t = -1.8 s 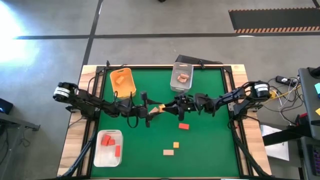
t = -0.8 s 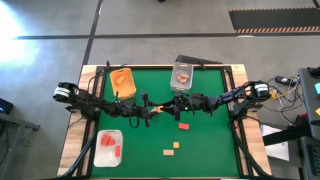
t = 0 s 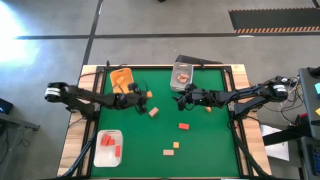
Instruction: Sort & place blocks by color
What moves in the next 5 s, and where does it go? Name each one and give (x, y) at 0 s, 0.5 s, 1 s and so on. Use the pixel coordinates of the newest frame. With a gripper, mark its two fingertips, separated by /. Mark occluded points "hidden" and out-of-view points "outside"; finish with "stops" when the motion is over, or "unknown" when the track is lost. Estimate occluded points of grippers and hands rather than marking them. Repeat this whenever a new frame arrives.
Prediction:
orange cube block: (149, 94) hidden (126, 81) stops
tan rectangular block: (154, 112) (154, 112) (154, 112) hidden hidden hidden (158, 111) (167, 116) (168, 115) (169, 115) (172, 105)
robot's left gripper: (149, 93)/(151, 96) (123, 79)/(128, 83) (130, 82)/(135, 87) (152, 105)/(155, 110) (152, 108)/(156, 113) (151, 106)/(155, 113) (156, 108)/(157, 111) (168, 114)/(168, 118) (171, 113)/(171, 117) (171, 113)/(171, 118) (169, 110)/(169, 117)
robot's right gripper: (173, 97)/(177, 92) (173, 97)/(178, 93) (174, 99)/(179, 95) (174, 100)/(179, 95) (174, 101)/(179, 96) (174, 101)/(179, 96) (172, 108)/(175, 100) (172, 123)/(172, 114) (172, 121)/(172, 112) (172, 117)/(172, 113) (172, 114)/(173, 110)

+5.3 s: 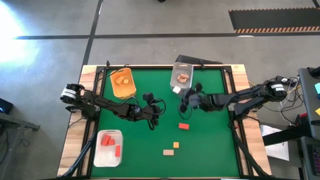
tan rectangular block: (178, 91) (183, 74) hidden hidden (179, 85) stops
red rectangular block: (184, 126) (184, 126) (184, 126) (184, 126) (184, 126) hidden hidden hidden (173, 122) (174, 120) (173, 118)
robot's left gripper: (162, 101)/(163, 108) (161, 101)/(163, 108) (161, 102)/(163, 109) (162, 107)/(164, 114) (163, 109)/(164, 117) (163, 110)/(164, 117) (164, 110)/(165, 117) (165, 113)/(166, 120) (167, 113)/(168, 121) (168, 114)/(168, 123) (172, 114)/(173, 123)
robot's right gripper: (178, 93)/(180, 90) (183, 72)/(186, 70) (177, 71)/(184, 67) (176, 95)/(180, 88) (178, 127)/(179, 119) (182, 132)/(183, 124) (183, 131)/(184, 127) (180, 127)/(180, 123) (174, 123)/(174, 119) stops

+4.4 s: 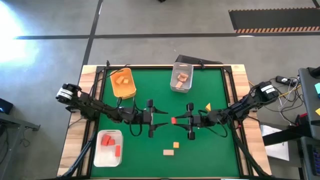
red rectangular block: (174, 120) (173, 118) (173, 116) (173, 116) (172, 115) (167, 113) hidden hidden hidden (111, 151) (111, 151)
robot's left gripper: (168, 114)/(168, 122) (171, 115)/(171, 124) (174, 112)/(175, 120) (175, 112)/(175, 119) (174, 112)/(175, 117) (168, 109)/(169, 113) (132, 129)/(133, 133) (111, 144)/(115, 148) (110, 144)/(115, 149) (124, 143)/(127, 149) (143, 132)/(143, 139)
robot's right gripper: (174, 123)/(174, 119) (174, 123)/(174, 119) (173, 119)/(173, 115) (173, 119)/(173, 115) (173, 119)/(173, 113) (179, 107)/(182, 97) (179, 116)/(180, 108) (177, 117)/(177, 109) (177, 118)/(178, 110) (181, 133)/(180, 125) (193, 124)/(195, 118)

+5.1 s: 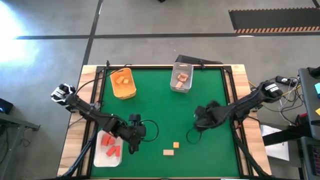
orange triangular block: hidden hidden hidden hidden hidden (186, 108) (174, 111) (169, 114) (168, 114) (168, 113) hidden
robot's left gripper: (145, 130)/(144, 137) (147, 123)/(146, 130) (147, 121)/(147, 129) (147, 121)/(147, 129) (147, 121)/(147, 129) (160, 123)/(160, 131) (163, 113)/(164, 121) (166, 108)/(167, 119) (168, 108)/(169, 116) (166, 105)/(167, 109) (129, 78)/(133, 79)
robot's right gripper: (200, 118)/(203, 112) (205, 106)/(211, 102) (207, 112)/(212, 107) (209, 114)/(215, 109) (208, 113)/(211, 111) (180, 111)/(181, 107) (175, 114)/(174, 110) (168, 116)/(167, 112) (167, 117)/(167, 112) (167, 113)/(168, 104) (176, 100)/(181, 91)

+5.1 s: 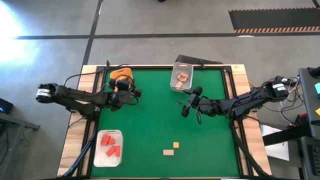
robot's left gripper: (130, 77)/(134, 78) (125, 75)/(128, 76) (117, 81)/(121, 84) (123, 81)/(128, 84) (144, 92)/(148, 97) (148, 103)/(151, 109) (149, 106)/(151, 113) stops
robot's right gripper: (176, 100)/(181, 91) (176, 100)/(181, 92) (176, 100)/(181, 92) (174, 103)/(179, 95) (172, 115)/(175, 106) (173, 135)/(174, 126) (178, 147)/(179, 139) (180, 155)/(181, 144) (177, 152)/(178, 141) (176, 150)/(177, 140) (175, 147)/(176, 142)

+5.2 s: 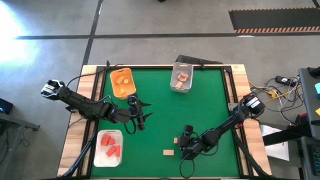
orange cube block: (177, 141) (174, 127) (171, 123) (170, 127) (168, 127) (167, 126) (166, 125) (164, 120) (148, 92) hidden hidden
robot's left gripper: (151, 105)/(153, 112) (153, 105)/(155, 112) (154, 106)/(156, 113) (162, 120)/(162, 127) (166, 124)/(164, 132) (167, 125)/(165, 132) (167, 126)/(166, 130) (166, 120)/(166, 124) (150, 91)/(151, 95) (131, 76)/(133, 79) (125, 81)/(127, 83)
robot's right gripper: (176, 144)/(177, 140) (174, 129)/(175, 125) (171, 126)/(171, 122) (170, 128)/(170, 124) (167, 133)/(167, 129) (165, 131)/(165, 127) (165, 130)/(164, 125) (164, 121)/(164, 114) (176, 93)/(180, 85) (182, 78)/(188, 71) (184, 69)/(189, 63)

